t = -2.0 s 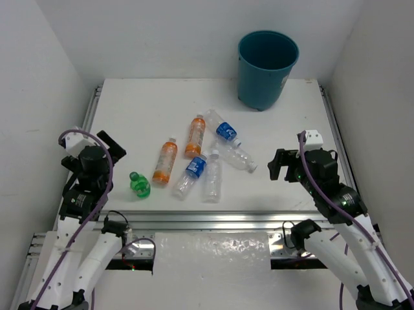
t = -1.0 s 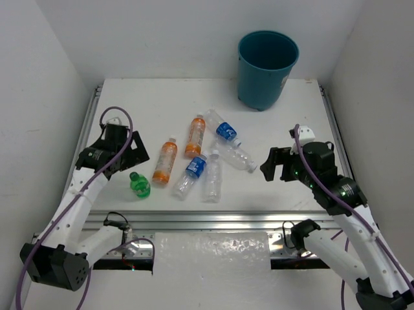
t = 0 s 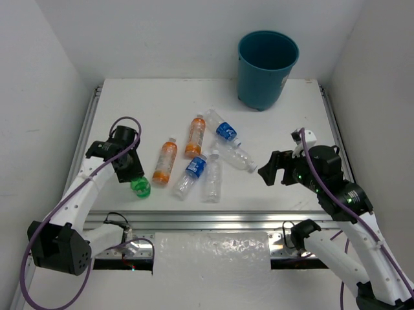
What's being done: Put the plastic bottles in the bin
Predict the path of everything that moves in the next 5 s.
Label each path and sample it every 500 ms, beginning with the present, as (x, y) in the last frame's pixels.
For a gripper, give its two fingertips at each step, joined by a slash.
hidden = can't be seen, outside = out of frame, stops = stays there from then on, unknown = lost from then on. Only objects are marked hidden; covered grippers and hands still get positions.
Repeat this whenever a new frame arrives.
green plastic bottle: (139, 185) (139, 171) (162, 168) (184, 163) (189, 152) (233, 62) (260, 30) hidden hidden hidden hidden
orange drink bottle: (165, 162) (165, 162) (165, 162) (165, 162) (165, 162) (165, 162) (165, 162) (165, 162) (165, 162) (153, 147) (182, 131)
robot's left gripper: (133, 180)/(140, 177) (133, 167)/(139, 165) (152, 164)/(158, 162) (172, 158)/(177, 157) (153, 138)/(174, 134) (119, 145)/(142, 135) (130, 154)/(154, 147) (142, 158)/(165, 154) (158, 166)/(174, 164) (150, 152)/(157, 151) (185, 140)/(189, 141)
robot's right gripper: (259, 170)/(281, 166) (253, 169)/(273, 165) (204, 175)/(214, 157) (179, 176)/(183, 154) (179, 164)/(183, 150) (221, 60)/(234, 54) (257, 39)/(270, 37) (261, 29)/(285, 26) (240, 107)/(263, 98) (220, 134)/(232, 125) (187, 125)/(192, 120)

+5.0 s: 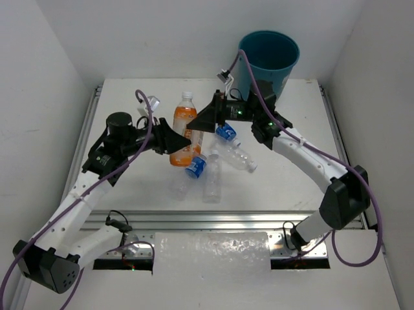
orange drink bottle: (184, 130) (185, 130) (257, 37) (272, 50) (258, 70) (259, 73) (261, 74) (261, 74) (261, 74) (261, 74) hidden
blue-label water bottle: (190, 176) (190, 176) (190, 176) (190, 176) (190, 176) (190, 176) (192, 177) (199, 143) (203, 136) (212, 123) (234, 77)
orange drink bottle: (195, 136) (195, 136) (195, 136) (195, 136) (195, 136) (195, 136) (182, 131) (181, 130) (181, 130) hidden (184, 133)
robot's left gripper: (185, 140)/(189, 141) (181, 138)/(194, 141) (151, 152)/(173, 150) (166, 161)/(185, 163) (173, 168)/(193, 170) (176, 183)/(192, 186) (184, 186)/(193, 188) (188, 159)/(197, 160) (202, 157)/(210, 159) (205, 150)/(215, 153) (158, 133)/(183, 131)
robot's right gripper: (187, 125)/(192, 120) (180, 121)/(183, 118) (260, 23)/(270, 24) (267, 32)/(291, 33) (243, 55)/(268, 51) (236, 113)/(257, 110) (236, 119)/(257, 116) (222, 127)/(236, 127) (206, 128)/(213, 129) (202, 133)/(203, 133) (240, 47)/(247, 49)

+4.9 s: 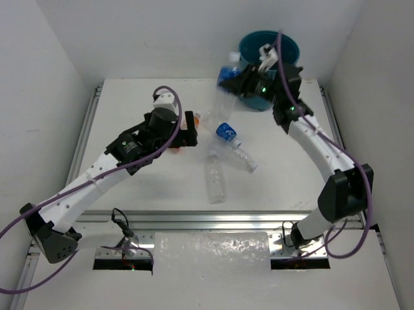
blue-label water bottle: (226, 88) (263, 37) (272, 63) (274, 67) (274, 67) (274, 67) hidden hidden (274, 67) stops
orange drink bottle: (184, 133) (184, 133) (184, 133) (185, 130) (189, 123) (210, 115) (234, 73) (259, 44) (263, 53) (257, 63) (257, 63)
robot's left gripper: (170, 132)/(195, 132) (153, 138)/(178, 137) (160, 114)/(183, 112) (175, 132)/(195, 134) (172, 137)/(179, 137) (207, 136)/(212, 138) (198, 129)/(216, 132) (170, 147)/(192, 147) (182, 158)/(203, 159) (202, 172)/(225, 171) (204, 187)/(209, 187)
robot's right gripper: (221, 83)/(226, 84) (254, 21)/(273, 23) (258, 30)/(281, 32) (248, 84)/(271, 79) (228, 114)/(242, 108) (204, 114)/(215, 111) (203, 106)/(207, 104) (269, 16)/(277, 16) (267, 23)/(291, 22) (257, 77)/(284, 74) (246, 119)/(267, 116)

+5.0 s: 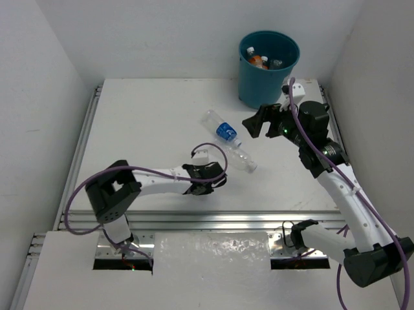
clear unlabelled bottle: (213, 174) (197, 152) (207, 148) (247, 62) (268, 43) (264, 62) (261, 67) (261, 67) (261, 67) (261, 67) hidden
clear unlabelled bottle: (233, 156) (233, 156) (233, 156) (233, 156) (233, 156) (233, 156) (233, 156) (230, 157) (216, 165) (204, 161) (217, 105)
robot's left gripper: (203, 188)/(205, 188) (197, 170)/(204, 171) (207, 165)/(214, 168) (177, 153)/(202, 153) (167, 161)/(192, 162) (166, 152)/(191, 152) (147, 157)/(171, 157) (150, 157)/(175, 158) (152, 157)/(176, 158) (148, 155)/(173, 155) (137, 151)/(162, 148)
robot's right gripper: (244, 121)/(265, 117) (207, 143)/(217, 143) (191, 151)/(196, 149) (227, 53)/(236, 54) (261, 27)/(281, 28) (260, 58)/(284, 57) (235, 137)/(253, 130) (231, 160)/(246, 151) (217, 171)/(224, 164) (210, 176)/(217, 169) (210, 133)/(220, 126)

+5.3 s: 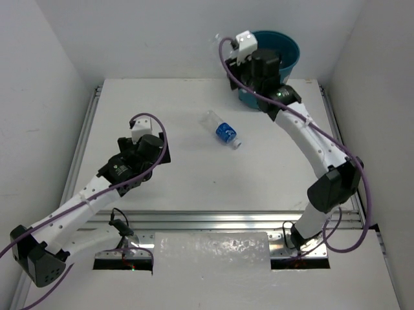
clear unlabelled bottle: (232, 57) (258, 29) (266, 54) stops
blue-label water bottle: (221, 128) (221, 128) (221, 128) (221, 128) (221, 129) (222, 131) (226, 123) (264, 37) (276, 33) (285, 48) (289, 51)
robot's left gripper: (137, 152)/(162, 149) (137, 153)/(163, 150) (139, 154)/(164, 152) (133, 151)/(158, 147) (136, 152)/(161, 148) (138, 152)/(163, 149) (139, 152)/(164, 148) (140, 152)/(165, 149) (146, 153)/(170, 152) (143, 153)/(167, 151) (109, 146)/(133, 135)
robot's right gripper: (230, 73)/(243, 67) (264, 34)/(278, 29) (249, 47)/(273, 38) (208, 123)/(225, 111) (210, 132)/(226, 122) (215, 133)/(226, 126) (215, 133)/(222, 129) (252, 42)/(262, 39) (266, 30)/(275, 27) (263, 35)/(286, 28) (277, 111)/(305, 106)

